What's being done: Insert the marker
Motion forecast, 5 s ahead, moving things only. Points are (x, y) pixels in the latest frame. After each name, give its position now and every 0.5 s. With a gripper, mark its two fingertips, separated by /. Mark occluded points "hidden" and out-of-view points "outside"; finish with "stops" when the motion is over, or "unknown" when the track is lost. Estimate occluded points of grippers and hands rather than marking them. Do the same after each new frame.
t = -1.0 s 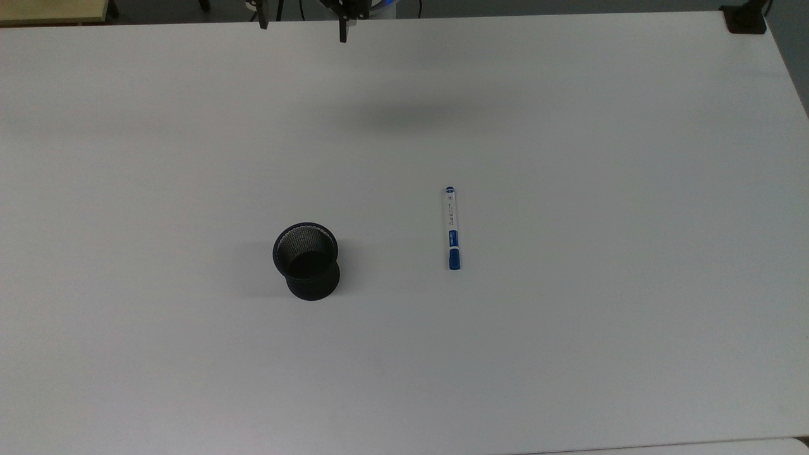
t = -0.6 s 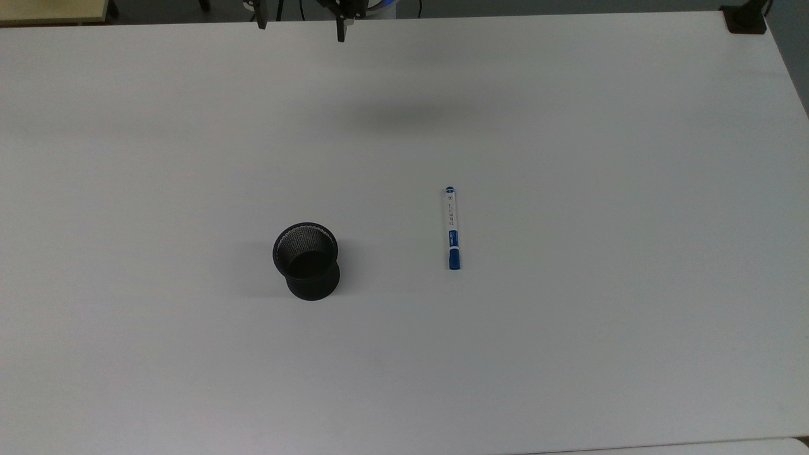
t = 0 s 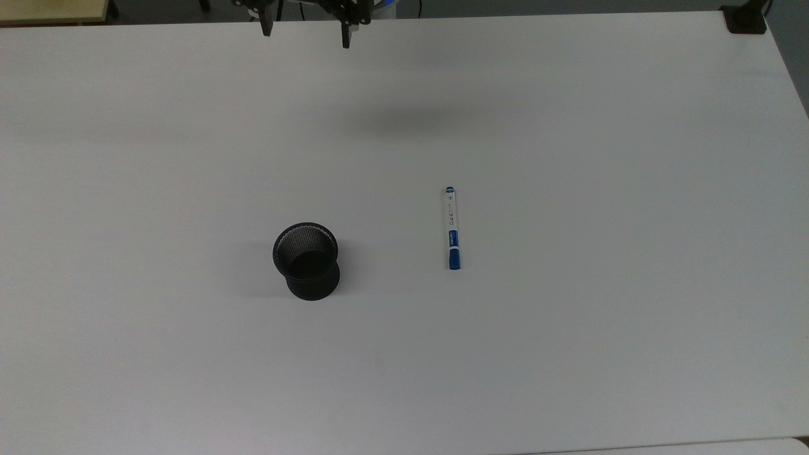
blue and white marker: (453, 227) (453, 227) (453, 227) (453, 227) (453, 228) (452, 230) (389, 240) (324, 252) (290, 260) (296, 264) (299, 264)
gripper: (272, 31)/(343, 42) (340, 110)/(409, 112) (412, 193)/(472, 196) (429, 225)/(477, 231) (443, 241)/(470, 244) (450, 245)/(460, 246) (401, 253)/(412, 255) (304, 258)/(316, 262) (272, 271)/(283, 276) (268, 267)/(286, 275) (256, 242)/(316, 268)

